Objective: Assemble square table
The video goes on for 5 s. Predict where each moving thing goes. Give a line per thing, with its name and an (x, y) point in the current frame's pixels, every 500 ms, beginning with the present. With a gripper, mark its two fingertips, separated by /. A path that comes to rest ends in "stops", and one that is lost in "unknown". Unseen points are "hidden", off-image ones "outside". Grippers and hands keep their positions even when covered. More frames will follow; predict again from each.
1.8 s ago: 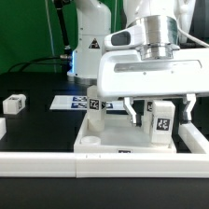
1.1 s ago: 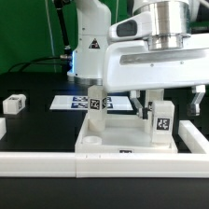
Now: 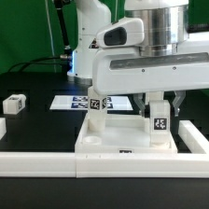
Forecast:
white square tabletop: (126, 136) (132, 138) (138, 139) (141, 140) (141, 140) (142, 140) (144, 140) (145, 140) (146, 140) (147, 140) (148, 140)
white tagged table leg: (160, 124) (167, 125) (175, 127) (180, 128) (181, 128) (181, 128) (184, 128) (185, 128) (186, 129) (187, 129) (188, 129)
white tagged table leg: (97, 108) (101, 110) (104, 111) (106, 111) (106, 111) (107, 111) (108, 111) (109, 111) (110, 111) (111, 111) (112, 111)
white tagged table leg: (154, 110) (157, 111) (161, 112) (163, 112) (163, 112) (164, 112) (165, 112) (167, 112) (167, 112) (168, 112) (169, 112)
gripper: (150, 116)/(169, 115) (156, 115)/(173, 118) (177, 118)/(188, 123) (180, 118)/(186, 123) (167, 115)/(197, 124) (162, 119)/(203, 123) (170, 121)/(204, 123) (179, 120)/(197, 123) (183, 120)/(195, 125) (188, 120)/(192, 126) (178, 119)/(207, 128)

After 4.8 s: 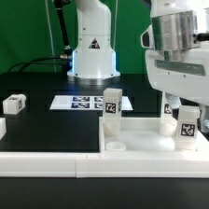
gripper: (182, 119)/(199, 127) (173, 121)/outside (169, 123)/(207, 123) (179, 122)/(197, 124) (184, 120)/(191, 125) (188, 121)/(190, 126) (179, 121)/outside (171, 122)/outside (168, 125)/outside (179, 124)/(198, 124) (182, 122)/(196, 126)

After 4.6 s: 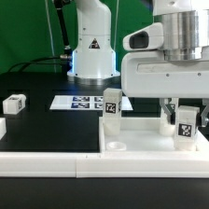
white square tabletop: (148, 140) (148, 140) (148, 138) (144, 135) (140, 135) (139, 138) stops
white tagged table leg: (186, 129) (187, 129) (188, 129) (183, 129) (177, 128) stops
white tagged table leg: (112, 111) (112, 111) (113, 109) (113, 102) (111, 103) (109, 109) stops
white tagged table leg: (169, 112) (169, 112) (170, 111) (169, 107) (167, 108) (166, 112) stops
gripper: (178, 123)/(197, 124) (181, 122)/(194, 127) (186, 121)/(192, 128) (184, 120)/(183, 127) (181, 120)/(179, 127) (183, 116)/(178, 131) (183, 67)/(180, 73) (183, 69)/(179, 76) (183, 69)/(179, 76) (159, 63)/(161, 66) (102, 56)/(114, 54)

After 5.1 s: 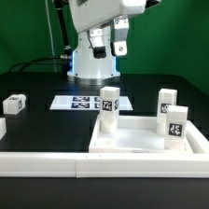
white tagged table leg: (14, 104) (14, 104) (14, 104) (14, 104) (14, 104) (14, 104) (14, 104) (14, 104) (14, 104) (13, 100) (11, 96)
gripper: (101, 58)/(118, 55) (92, 59)/(120, 55) (24, 76)/(56, 76) outside/(28, 79) outside/(32, 85) outside/(16, 101) outside/(25, 98) outside/(19, 100) outside/(25, 102) (5, 101)/(18, 102) (6, 101)/(17, 102)

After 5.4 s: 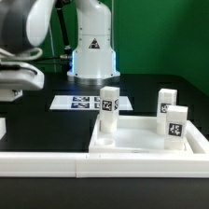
white tagged table leg: (9, 92) (2, 78) (6, 66) (5, 62) (38, 59) (60, 58) (93, 76) (100, 90) (102, 101) (106, 111) (107, 116)
gripper: (3, 89)/(15, 89) outside/(5, 72) outside/(13, 68) outside/(14, 56) (44, 52)/(61, 53) (51, 48)/(70, 49) (91, 72)/(110, 73) (93, 72)/(112, 72) (94, 90)/(113, 92) (99, 99)/(117, 101) (100, 104)/(118, 106)

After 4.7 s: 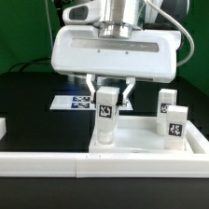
white square tabletop: (139, 138) (139, 138) (138, 137) (138, 137) (138, 137) (138, 137) (138, 137) (138, 137) (138, 137) (136, 137) (134, 136)
white tagged table leg: (176, 128) (175, 128) (175, 127) (175, 127) (175, 127) (175, 127) (175, 127) (175, 127) (175, 127) (175, 126) (176, 123)
white tagged table leg: (107, 115) (106, 118) (107, 123) (106, 122) (106, 122) (106, 122) (106, 122) (106, 122) (106, 122) (106, 123) (112, 125)
white tagged table leg: (109, 109) (109, 109) (107, 109) (107, 109) (107, 109) (107, 109) (107, 109) (107, 109) (107, 109) (104, 109) (97, 111)
white tagged table leg: (166, 112) (167, 112) (164, 111) (164, 111) (164, 111) (164, 111) (164, 111) (164, 111) (164, 111) (160, 110) (150, 108)
gripper: (100, 103)/(118, 105) (100, 106)/(117, 108) (101, 113)/(118, 115) (91, 112)/(127, 116) (90, 112)/(129, 116) (84, 95)/(125, 97) (87, 93)/(127, 93) (88, 110)/(128, 112) (94, 110)/(119, 111) (99, 110)/(114, 113) (107, 111)/(115, 116)

